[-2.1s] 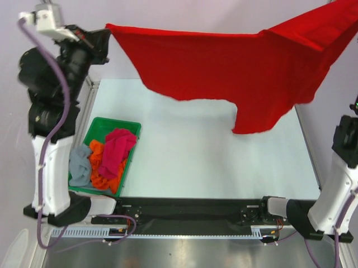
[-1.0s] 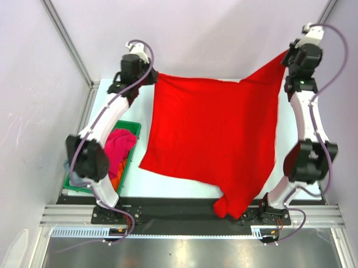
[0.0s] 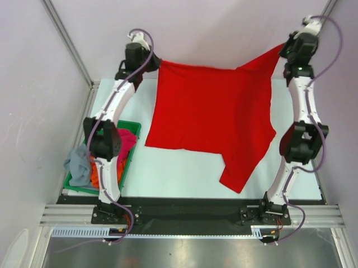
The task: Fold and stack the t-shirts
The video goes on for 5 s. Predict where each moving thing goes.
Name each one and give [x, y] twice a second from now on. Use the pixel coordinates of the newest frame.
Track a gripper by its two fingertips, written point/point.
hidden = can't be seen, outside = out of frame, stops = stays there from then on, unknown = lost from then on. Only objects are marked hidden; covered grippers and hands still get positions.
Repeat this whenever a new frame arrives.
red t-shirt: [217, 114] [235, 62] [234, 91] [227, 116] [218, 121] [216, 115] [237, 89] [233, 127] [223, 136] [222, 127] [222, 124]
robot's left gripper: [160, 60]/[160, 60] [119, 11]/[119, 11] [93, 28]/[93, 28] [139, 38]/[139, 38] [164, 80]/[164, 80] [163, 66]/[163, 66] [118, 27]/[118, 27] [85, 53]/[85, 53] [150, 54]/[150, 54] [168, 81]/[168, 81] [164, 75]/[164, 75]
robot's right gripper: [286, 44]/[286, 44] outside outside outside [279, 52]/[279, 52] [274, 54]/[274, 54] [355, 10]/[355, 10] outside [307, 22]/[307, 22] [275, 60]/[275, 60] [267, 63]/[267, 63]

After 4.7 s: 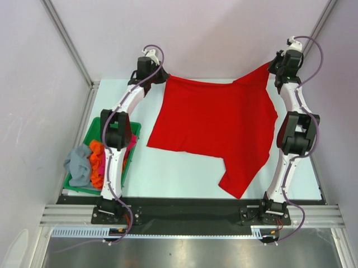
red t-shirt: [222, 124] [222, 124] [222, 124] [222, 125] [222, 128] [222, 130] stops
robot's left gripper: [168, 76]/[168, 76] [163, 76]/[163, 76] [166, 79]/[166, 79] [164, 81]/[164, 81] [163, 89]/[163, 89] [162, 94]/[162, 94] [161, 96]/[161, 96] [161, 101]/[161, 101] [160, 103]/[160, 103] [156, 106]/[160, 104] [174, 95]/[178, 93]
robot's right gripper: [271, 63]/[271, 63] [266, 64]/[266, 64] [277, 72]/[277, 72] [280, 71]/[280, 71] [277, 86]/[277, 86] [270, 109]/[270, 109] [268, 110]/[268, 110] [272, 108]/[272, 108] [272, 110]/[272, 110] [269, 118]/[269, 118] [268, 105]/[268, 105]

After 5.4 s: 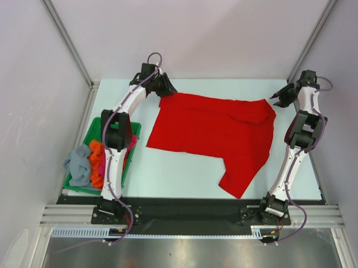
robot's left gripper: [174, 94]/[177, 92] [173, 105]/[176, 104] [175, 100]/[179, 99] [175, 102]/[179, 101] [175, 102]/[179, 101] [177, 104]/[180, 103] [177, 106]/[181, 105] [177, 107]/[181, 106] stops
robot's right gripper: [271, 98]/[274, 104] [247, 111]/[255, 113] [242, 119]/[250, 119] [249, 116]/[249, 116] [252, 103]/[252, 103] [250, 119]/[256, 120] [251, 116]/[251, 116] [245, 122]/[253, 123] [248, 118]/[253, 118] [246, 108]/[252, 109] [251, 110]/[258, 112]

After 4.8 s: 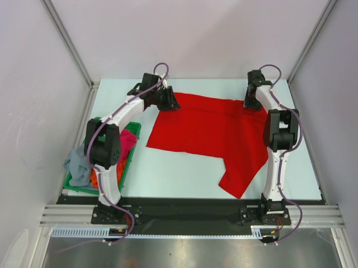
robot's left gripper: [177, 109]/[181, 108] [177, 110]/[181, 108] [177, 110]/[181, 109] [177, 110]/[181, 109] [177, 109]/[181, 108] [175, 108]/[180, 107] [176, 108]/[180, 107] [179, 110]/[183, 110] [183, 100]/[187, 99] [173, 90]/[174, 89] [173, 97]/[174, 97]
robot's right gripper: [249, 110]/[256, 111] [250, 111]/[255, 113] [250, 115]/[253, 116] [251, 114]/[251, 114] [249, 115]/[249, 115] [238, 128]/[240, 130] [251, 117]/[257, 122] [259, 107]/[266, 113] [263, 99]/[269, 105] [261, 100]/[265, 105] [264, 102]/[265, 103]

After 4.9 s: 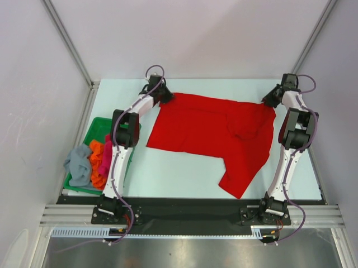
robot's left gripper: [174, 97]/[174, 97] [173, 97]/[173, 96] [170, 99]/[174, 96] [190, 108]/[195, 106] [198, 124]/[203, 123] [198, 125]/[203, 125] [198, 126]/[202, 125] [197, 126]/[202, 125] [197, 127]/[202, 127] [196, 128]/[200, 128] [187, 129]/[192, 128]
robot's right gripper: [263, 102]/[264, 103] [270, 108]/[270, 108] [272, 105]/[280, 113] [257, 136]/[257, 136] [253, 137]/[254, 138] [255, 135]/[257, 136] [255, 135]/[257, 136] [256, 137]/[256, 137] [256, 144]/[256, 144] [239, 125]/[247, 127] [229, 130]/[232, 130]

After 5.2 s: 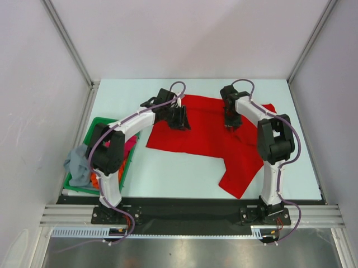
robot's left gripper: [186, 129]/[190, 129] [185, 129]/[190, 129] [185, 129]/[189, 128] [185, 129]/[189, 128] [185, 129]/[189, 128] [184, 132]/[188, 131] [205, 156]/[210, 156] [224, 181]/[229, 182] [227, 181]/[233, 183] [230, 186]/[232, 186] [213, 175]/[213, 175]
robot's right gripper: [231, 130]/[233, 130] [232, 138]/[234, 138] [232, 137]/[234, 137] [232, 133]/[232, 133] [224, 135]/[225, 135] [225, 155]/[234, 156] [235, 180]/[243, 182] [257, 170]/[262, 176] [262, 162]/[267, 167] [260, 166]/[266, 171] [242, 182]/[248, 185]

